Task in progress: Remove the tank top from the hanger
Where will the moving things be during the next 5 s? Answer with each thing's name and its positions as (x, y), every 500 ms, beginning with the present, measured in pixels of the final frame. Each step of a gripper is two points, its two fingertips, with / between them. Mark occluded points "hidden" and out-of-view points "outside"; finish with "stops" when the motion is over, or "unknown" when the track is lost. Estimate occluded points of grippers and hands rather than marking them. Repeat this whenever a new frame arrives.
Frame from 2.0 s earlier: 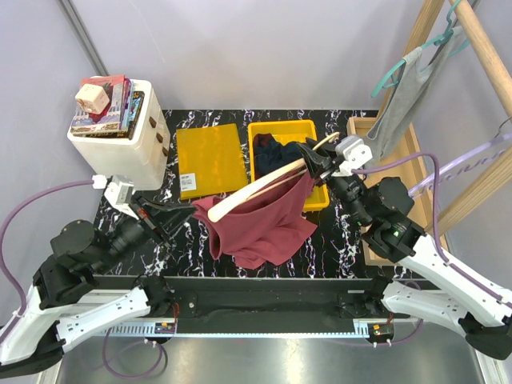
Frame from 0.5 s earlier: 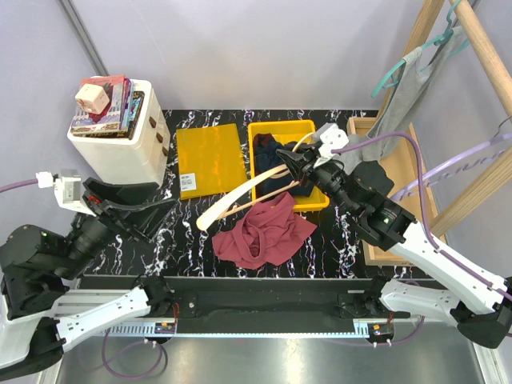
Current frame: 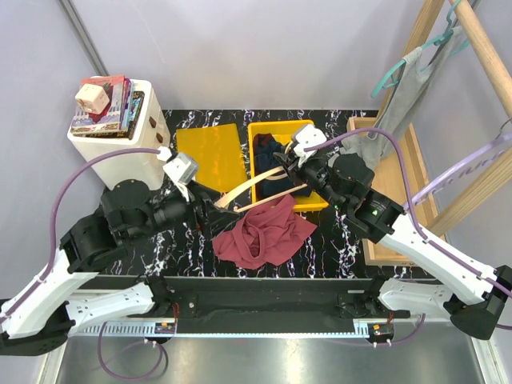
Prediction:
maroon tank top: (264, 234) (264, 234) (264, 234) (264, 234) (264, 234) (264, 234) (264, 234) (264, 234) (264, 234) (264, 234) (260, 218)
cream hanger: (262, 182) (262, 178) (303, 164) (409, 115) (451, 105) (454, 118) (457, 123) (459, 126) stops
lilac hanger: (464, 168) (466, 163) (462, 169) (461, 170) (456, 161) (449, 149) (456, 156) stops
robot's left gripper: (221, 195)/(239, 213) (222, 201)/(228, 205) (257, 183)/(262, 188) (361, 119)/(366, 125) (395, 121)/(399, 126) (384, 139)/(390, 148) (321, 143)/(336, 163) (198, 185)/(219, 200) (191, 198)/(213, 209) (203, 204)/(223, 217) (199, 212)/(217, 224)
robot's right gripper: (278, 152)/(281, 149) (271, 159)/(294, 139) (377, 139)/(408, 120) outside (508, 187)/outside (482, 183)/(497, 165) (406, 167)/(430, 153) (268, 189)/(295, 176) (248, 246)/(273, 232) (253, 254)/(278, 246) (262, 243)/(262, 243)

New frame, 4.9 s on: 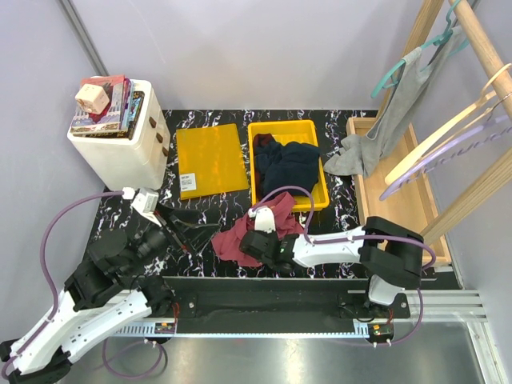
maroon tank top: (259, 231) (261, 172) (287, 150) (270, 108) (277, 122) (287, 143) (292, 150) stops
robot's left gripper: (201, 212)/(220, 224) (189, 212)/(208, 224) (195, 209)/(216, 221) (201, 206)/(222, 219) (203, 207)/(224, 219) (208, 207)/(228, 220) (209, 207)/(228, 218) (253, 172)/(275, 183) (291, 133)/(312, 145) (261, 180)/(278, 194) (251, 188)/(268, 202)
robot's right gripper: (263, 248)/(264, 248) (270, 159)/(270, 159) (290, 126)/(290, 126) (278, 92)/(278, 92) (292, 122)/(292, 122) (278, 150)/(297, 151) (294, 127)/(323, 127) (345, 104)/(382, 107) (376, 64)/(420, 73) (363, 68)/(396, 77) (379, 71)/(403, 82)

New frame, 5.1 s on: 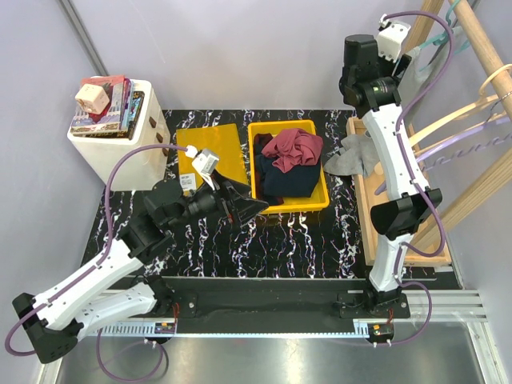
grey tank top: (396, 112) (394, 112) (375, 122) (349, 125) (323, 128) (275, 193) (275, 217) (278, 219) (282, 219) (285, 220) (285, 224)
teal hanger: (424, 53) (426, 48) (397, 61) (350, 85) (317, 85) (259, 142) (260, 178) (268, 181) (277, 182) (283, 183) (287, 187)
robot's left gripper: (251, 188)/(268, 203) (248, 192)/(264, 207) (243, 194)/(259, 209) (241, 196)/(256, 211) (208, 196)/(225, 211) (171, 193)/(193, 205) (202, 169)/(229, 179) (214, 161)/(241, 171) (195, 176)/(219, 187) (239, 174)/(261, 186) (259, 174)/(278, 184)
robot's right gripper: (380, 71)/(402, 81) (401, 71)/(405, 73) (399, 81)/(403, 83) (357, 124)/(362, 124) (363, 143)/(366, 140) (314, 176)/(315, 174) (313, 213)/(314, 210) (312, 216)/(313, 214) (318, 208)/(320, 207) (319, 208)/(321, 207) (318, 214)/(320, 213)

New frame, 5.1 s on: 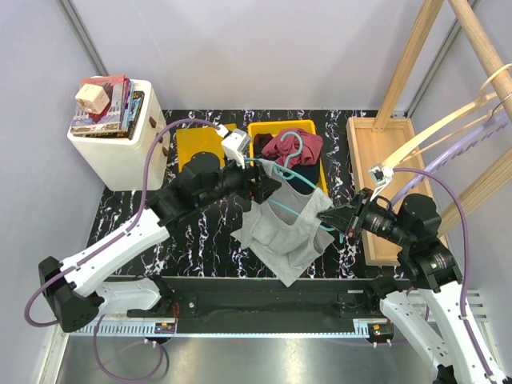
grey tank top: (285, 225) (284, 226) (285, 232) (285, 233) (284, 231) (274, 221) (279, 218) (283, 223) (282, 227) (282, 233) (282, 236)
teal hanger: (288, 188) (290, 193) (290, 201) (290, 203) (291, 206) (294, 203) (296, 179) (275, 157) (269, 168) (265, 174) (233, 164)
lilac hanger: (456, 152) (456, 152) (458, 154) (458, 154) (458, 154) (457, 153) (453, 152) (449, 146) (449, 146) (449, 145) (445, 141)
robot's left gripper: (262, 173)/(281, 183) (261, 166)/(268, 170) (244, 162)/(264, 172) (254, 181)/(273, 192) (260, 180)/(260, 181) (215, 160)/(215, 161) (215, 169)/(220, 169) (223, 166)/(240, 176) (240, 155)/(247, 152) (247, 148)/(249, 145) (229, 147)/(230, 147)
robot's right gripper: (318, 214)/(320, 213) (321, 220)/(322, 219) (323, 227)/(324, 226) (323, 228)/(324, 227) (326, 233)/(328, 231) (340, 246)/(341, 243) (339, 220)/(341, 218) (313, 193)/(315, 191) (308, 205)/(309, 203) (306, 215)/(306, 212) (297, 219)/(305, 214)

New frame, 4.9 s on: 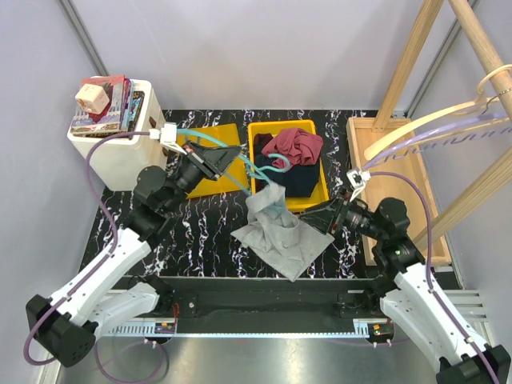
cream hanger: (446, 119) (446, 120) (450, 124) stops
teal hanger: (238, 165) (219, 162) (269, 169) (286, 188) (298, 190) (312, 187) (334, 104) (359, 59) (399, 50) (431, 55) (437, 77)
lilac hanger: (444, 138) (449, 148) (459, 148) (458, 151) (457, 151) stops
robot's left gripper: (239, 147)/(239, 147) (225, 144)/(225, 144) (265, 139)/(265, 139) (286, 159)/(286, 159) (299, 155)/(299, 155) (302, 145)/(300, 148) (215, 152)/(227, 166) (207, 178)/(225, 189) (216, 196)/(232, 205) (221, 206)/(236, 215) (221, 208)/(236, 218)
robot's right gripper: (300, 216)/(305, 210) (302, 236)/(311, 224) (319, 254)/(323, 232) (326, 259)/(328, 240) (319, 260)/(319, 253) (323, 255)/(323, 255) (318, 150)/(318, 150) (314, 82)/(314, 82) (357, 46)/(357, 46) (390, 49)/(390, 49) (392, 70)/(392, 72)

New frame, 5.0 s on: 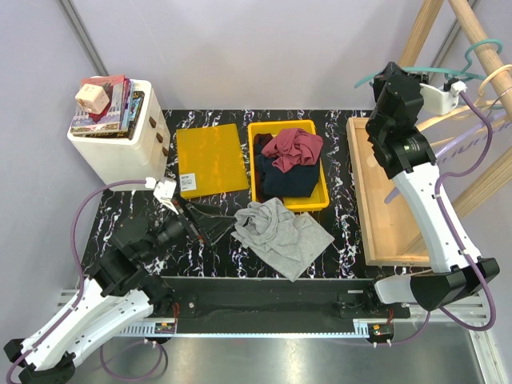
cream hanger: (451, 125) (451, 126) (456, 133) (460, 141) (458, 135) stops
grey tank top: (282, 237) (282, 237) (282, 237) (282, 237) (282, 237) (282, 237) (294, 237) (288, 210) (273, 168) (284, 150) (283, 171)
teal hanger: (437, 77) (440, 92) (442, 100) (443, 107) (449, 119) stops
robot's left gripper: (222, 208)/(236, 217) (224, 210)/(238, 219) (237, 215)/(253, 221) (241, 228)/(262, 238) (249, 232)/(273, 244) (254, 236)/(278, 245) (269, 237)/(270, 237) (264, 209)/(264, 209) (272, 135)/(272, 135) (283, 111)/(283, 111) (287, 154)/(287, 154)
robot's right gripper: (394, 67)/(394, 68) (385, 67)/(396, 99) (382, 95)/(408, 120) (368, 114)/(403, 125) (375, 142)/(414, 144) (364, 171)/(397, 165) (322, 185)/(342, 181) (306, 187)/(328, 183) (308, 184)/(333, 178) stops

